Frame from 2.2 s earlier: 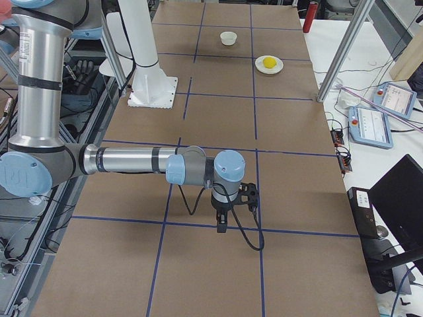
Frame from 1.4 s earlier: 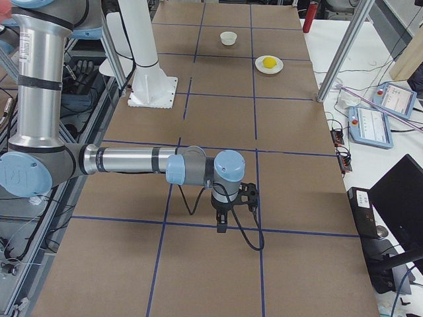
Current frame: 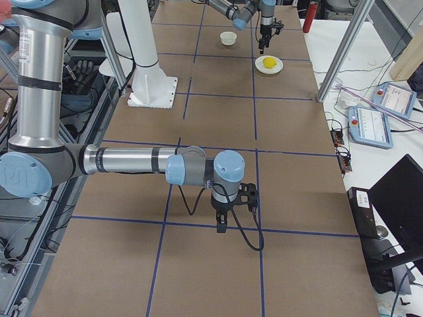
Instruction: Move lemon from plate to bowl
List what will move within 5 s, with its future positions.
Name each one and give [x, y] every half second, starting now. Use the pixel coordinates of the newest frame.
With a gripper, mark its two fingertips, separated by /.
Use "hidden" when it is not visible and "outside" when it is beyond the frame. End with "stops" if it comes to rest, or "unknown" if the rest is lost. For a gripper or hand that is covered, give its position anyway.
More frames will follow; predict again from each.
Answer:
yellow lemon: [270, 63] [270, 63] [270, 61] [271, 60] [261, 50] [241, 32] [236, 33] [231, 34] stops
right gripper: [261, 54]/[267, 48] [267, 61]/[272, 55] [268, 63]/[272, 57] [268, 64]/[272, 58] [258, 55]/[261, 49] [238, 37]/[241, 31] [233, 38]/[236, 32] [228, 38]/[231, 32] stops

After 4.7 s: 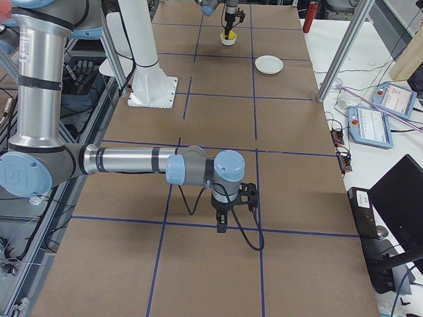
right gripper: [227, 40]/[230, 33] [227, 36]/[230, 30] [227, 32]/[231, 26] [227, 28]/[231, 23] outside outside outside outside outside outside outside

